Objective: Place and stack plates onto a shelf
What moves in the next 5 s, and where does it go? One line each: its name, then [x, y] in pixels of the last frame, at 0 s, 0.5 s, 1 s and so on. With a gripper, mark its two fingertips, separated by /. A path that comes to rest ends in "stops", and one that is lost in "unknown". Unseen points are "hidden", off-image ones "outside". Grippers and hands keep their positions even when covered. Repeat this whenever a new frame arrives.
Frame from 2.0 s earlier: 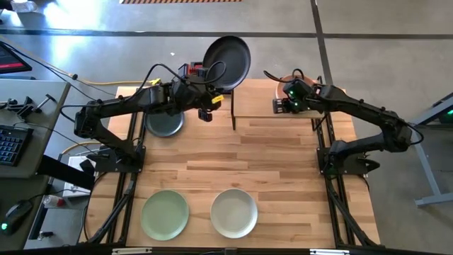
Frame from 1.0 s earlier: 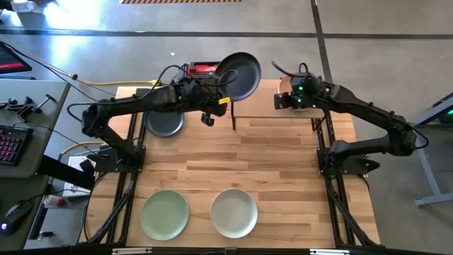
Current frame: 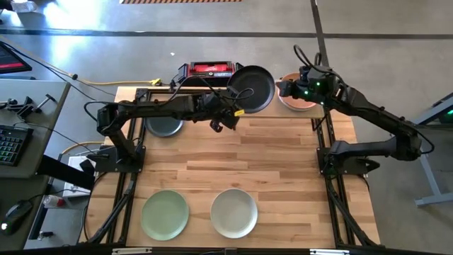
robot's left gripper: [238, 108]/[238, 108] [235, 112]/[235, 112] [234, 113]/[234, 113] [234, 110]/[233, 113] [227, 101]/[226, 107] [210, 83]/[211, 89] [204, 77]/[206, 83] stops
robot's right gripper: [277, 83]/[278, 83] [270, 91]/[272, 91] [269, 94]/[270, 94] [270, 94]/[270, 94] [277, 85]/[277, 85] [279, 83]/[279, 83] [275, 89]/[275, 89] [275, 93]/[275, 93] [277, 93]/[277, 93] [276, 92]/[276, 92] [273, 96]/[273, 96]

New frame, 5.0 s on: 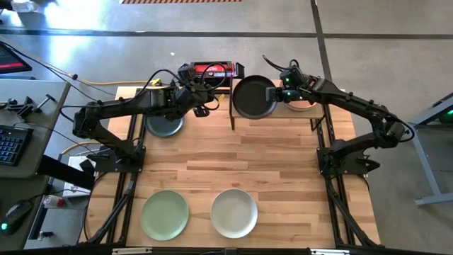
dark blue plate: [164, 118] [164, 118] [164, 118] [164, 118] [164, 118] [164, 118] [165, 118] [169, 116] [173, 114] [183, 100] [197, 84]
robot's left gripper: [203, 79]/[206, 85] [203, 79]/[206, 85] [198, 87]/[200, 93] [185, 105]/[188, 110] [176, 120]/[180, 124] [177, 128]/[181, 132] [174, 132]/[178, 135] [172, 133]/[174, 135] [174, 132]/[174, 132] [183, 117]/[183, 117] [190, 101]/[190, 101]
robot's right gripper: [273, 96]/[273, 96] [273, 94]/[276, 94] [266, 97]/[268, 97] [258, 107]/[260, 106] [258, 108]/[260, 108] [258, 108]/[260, 108] [258, 108]/[260, 108] [258, 108]/[260, 108] [257, 106]/[259, 105] [254, 95]/[256, 94] [255, 79]/[259, 77]

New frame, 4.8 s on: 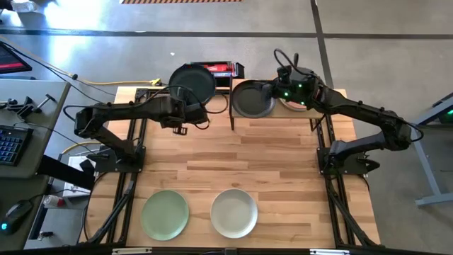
dark blue plate: [192, 86] [205, 82] [211, 93] [216, 98] [219, 99] [221, 98] [222, 96] [235, 81] [252, 81] [255, 91] [254, 94]
robot's left gripper: [187, 106]/[187, 106] [192, 100]/[192, 100] [196, 109]/[196, 109] [199, 112]/[198, 112] [202, 113]/[202, 113] [205, 112]/[204, 113] [205, 109]/[204, 114] [203, 106]/[202, 111] [198, 98]/[199, 103] [201, 101]/[202, 107] [201, 102]/[203, 107]
robot's right gripper: [254, 83]/[258, 81] [252, 83]/[256, 81] [242, 96]/[245, 95] [240, 99]/[243, 98] [242, 97]/[244, 97] [243, 97]/[243, 97] [245, 93]/[245, 93] [254, 79]/[254, 79] [274, 80]/[274, 80] [274, 88]/[274, 88] [272, 91]/[272, 91]

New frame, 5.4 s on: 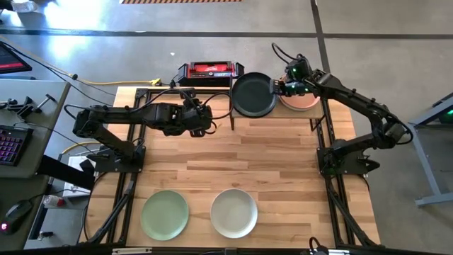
robot's left gripper: [201, 102]/[203, 107] [201, 102]/[203, 107] [201, 102]/[203, 107] [191, 125]/[193, 131] [187, 146]/[187, 151] [173, 163]/[173, 168] [172, 179]/[171, 184] [169, 187]/[168, 192] [168, 189]/[167, 195] [167, 190]/[166, 196] [170, 193]/[169, 198]
robot's right gripper: [273, 90]/[273, 90] [272, 90]/[274, 90] [274, 87]/[277, 87] [261, 105]/[264, 105] [255, 125]/[257, 124] [253, 135]/[255, 134] [253, 133]/[256, 132] [256, 135]/[259, 134] stops

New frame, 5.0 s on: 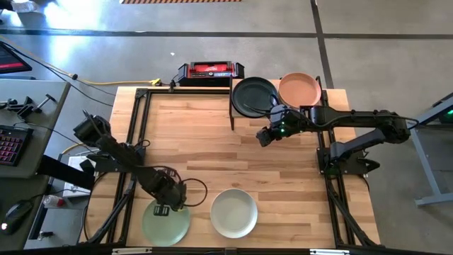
light green plate: [166, 220] [166, 220] [167, 220] [171, 205] [190, 166] [200, 133] [208, 110] [217, 103] [226, 96] [228, 98] [236, 96]
robot's left gripper: [170, 193]/[169, 198] [172, 195]/[171, 201] [171, 196]/[171, 196] [172, 179]/[172, 179] [180, 146]/[180, 146] [184, 114]/[184, 114] [186, 91]/[186, 91] [192, 79]/[192, 79] [203, 84]/[203, 84] [205, 85]/[205, 85] [210, 91]/[214, 94]
robot's right gripper: [257, 137]/[260, 135] [258, 137]/[260, 135] [258, 137]/[260, 135] [258, 137]/[260, 135] [253, 131]/[258, 128] [242, 109]/[245, 104] [245, 94]/[249, 88] [241, 97]/[246, 91] [244, 92]/[249, 88] [247, 90]/[248, 90] [251, 90]/[251, 90]

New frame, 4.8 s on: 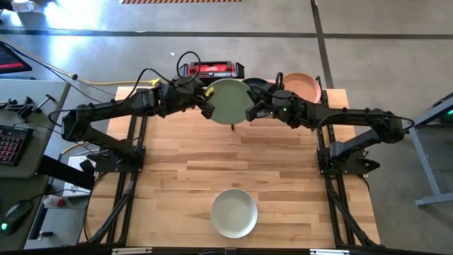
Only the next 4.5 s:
light green plate: [229, 101] [245, 87] [255, 83] [256, 92] [256, 96] stops
robot's left gripper: [211, 91]/[213, 93] [202, 83]/[205, 86] [197, 83]/[201, 87] [197, 88]/[200, 91] [197, 89]/[200, 93] [196, 90]/[199, 94] [196, 90]/[199, 94] [196, 90]/[199, 94] [206, 115]/[208, 119] [212, 147]/[214, 151]
robot's right gripper: [248, 91]/[248, 91] [265, 80]/[265, 80] [278, 79]/[278, 79] [276, 91]/[276, 91] [275, 93]/[275, 93] [273, 90]/[275, 91] [274, 89]/[277, 90] [278, 86]/[280, 86] [268, 108]/[270, 108] [268, 143]/[270, 142]

